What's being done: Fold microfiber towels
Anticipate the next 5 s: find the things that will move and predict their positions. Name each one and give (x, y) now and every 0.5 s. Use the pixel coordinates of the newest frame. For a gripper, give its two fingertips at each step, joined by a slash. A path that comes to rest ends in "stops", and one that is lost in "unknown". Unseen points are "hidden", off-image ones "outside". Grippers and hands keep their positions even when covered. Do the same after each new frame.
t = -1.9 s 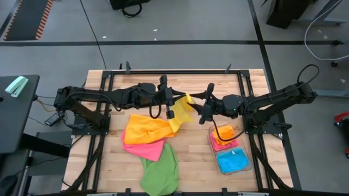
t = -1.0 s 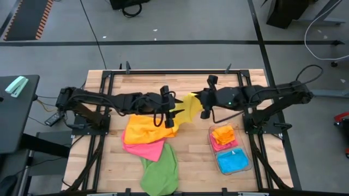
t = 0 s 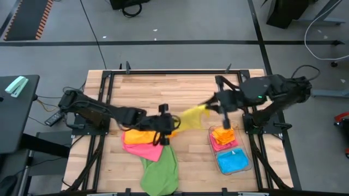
yellow microfiber towel: (190, 118) (204, 150) (185, 130) (181, 122) (183, 118) (185, 118) (185, 118) (184, 120) (183, 122) stops
robot's left gripper: (179, 121)/(179, 127) (178, 134)/(177, 139) (171, 127)/(170, 132) (174, 119)/(174, 123) (181, 122)/(181, 125) (188, 125)/(188, 129) (191, 126)/(191, 132) (189, 124)/(190, 129) (189, 126)/(189, 126) (182, 124)/(182, 124) (178, 130)/(178, 130)
robot's right gripper: (198, 106)/(198, 106) (209, 129)/(209, 128) (181, 101)/(181, 101) (189, 91)/(189, 91) (192, 85)/(192, 85) (199, 88)/(200, 85) (197, 91)/(200, 85) (196, 98)/(197, 92) (196, 107)/(197, 101) (194, 115)/(194, 108) (192, 127)/(190, 120)

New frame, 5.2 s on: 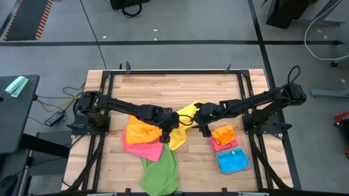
yellow microfiber towel: (183, 122) (178, 122) (175, 121) (174, 122) (175, 120) (178, 114) stops
large orange microfiber towel: (148, 129) (148, 129) (147, 133) (149, 139) stops
robot's left gripper: (173, 128)/(173, 129) (154, 123)/(154, 123) (146, 130)/(146, 131) (153, 139)/(153, 141) (155, 137)/(155, 144) (164, 141)/(165, 147) (173, 131)/(173, 138) (166, 131)/(166, 136) (158, 140)/(157, 144) (155, 135)/(154, 139) (153, 137)/(152, 139)
robot's right gripper: (192, 128)/(190, 121) (192, 133)/(190, 127) (194, 123)/(195, 117) (196, 112)/(197, 107) (196, 113)/(197, 107) (196, 95)/(198, 89) (187, 124)/(187, 118) (191, 141)/(190, 135) stops

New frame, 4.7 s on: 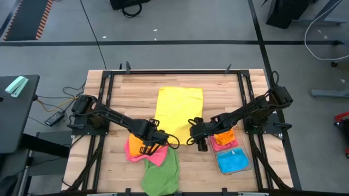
yellow microfiber towel: (178, 115) (178, 115) (178, 115) (178, 116) (181, 116) (183, 113) (182, 111) (183, 110) stops
robot's left gripper: (154, 136)/(153, 140) (154, 138)/(154, 138) (153, 137)/(153, 138) (153, 138)/(153, 139) (154, 135)/(154, 136) (161, 109)/(161, 110) (166, 100)/(166, 101) (165, 96)/(165, 96) (164, 94)/(165, 94) (165, 95)/(165, 98) (165, 101)/(165, 106)
robot's right gripper: (191, 142)/(190, 135) (190, 142)/(189, 136) (188, 147)/(187, 140) (188, 144)/(188, 143) (194, 141)/(194, 141) (195, 123)/(195, 123) (196, 113)/(196, 112) (198, 108)/(198, 107) (199, 103)/(199, 103) (200, 102)/(199, 99) (199, 104)/(198, 97)

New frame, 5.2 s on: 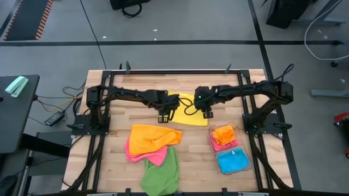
robot's left gripper: (167, 106)/(167, 110) (166, 108)/(166, 111) (166, 108)/(166, 111) (164, 108)/(164, 111) (164, 108)/(164, 111) (167, 94)/(168, 97) (166, 89)/(167, 93) (166, 92)/(167, 95) (165, 94)/(165, 95) (161, 93)/(161, 94) (157, 94)/(157, 95)
robot's right gripper: (200, 108)/(199, 102) (204, 108)/(203, 102) (204, 104)/(204, 103) (201, 100)/(201, 99) (204, 98)/(204, 97) (206, 96)/(207, 90) (204, 98)/(205, 91) (203, 99)/(204, 92) (203, 98)/(204, 91) (202, 98)/(204, 91) (200, 100)/(202, 93)

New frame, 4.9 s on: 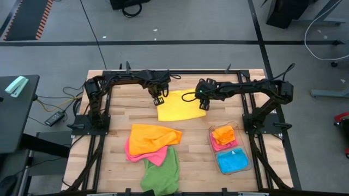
robot's left gripper: (157, 95)/(157, 95) (157, 92)/(158, 95) (161, 100)/(161, 105) (162, 103)/(161, 108) (159, 95)/(159, 98) (149, 95)/(149, 97) (151, 97)/(151, 99) (145, 98)/(145, 100) (145, 98)/(145, 99) (150, 97)/(150, 99) (147, 98)/(147, 99)
robot's right gripper: (201, 98)/(203, 91) (195, 105)/(196, 98) (190, 117)/(190, 110) (186, 119)/(187, 113) (181, 111)/(184, 106) (183, 115)/(184, 108) (190, 109)/(187, 103) (188, 108)/(191, 102) (193, 105)/(194, 99) (191, 104)/(190, 98) (185, 105)/(188, 98)

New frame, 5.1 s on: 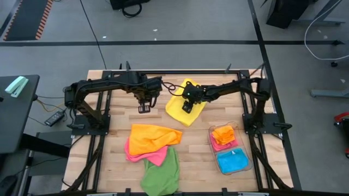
yellow microfiber towel: (187, 102) (187, 105) (187, 107) (188, 107) (188, 107) (188, 107) (186, 108) stops
robot's right gripper: (185, 103)/(189, 97) (186, 112)/(185, 105) (181, 120)/(180, 112) (178, 130)/(177, 123) (179, 128)/(178, 124) (180, 129)/(180, 126) (178, 127)/(178, 127) (170, 124)/(170, 124) (170, 129)/(170, 128) (173, 120)/(173, 114) (178, 98)/(178, 93)

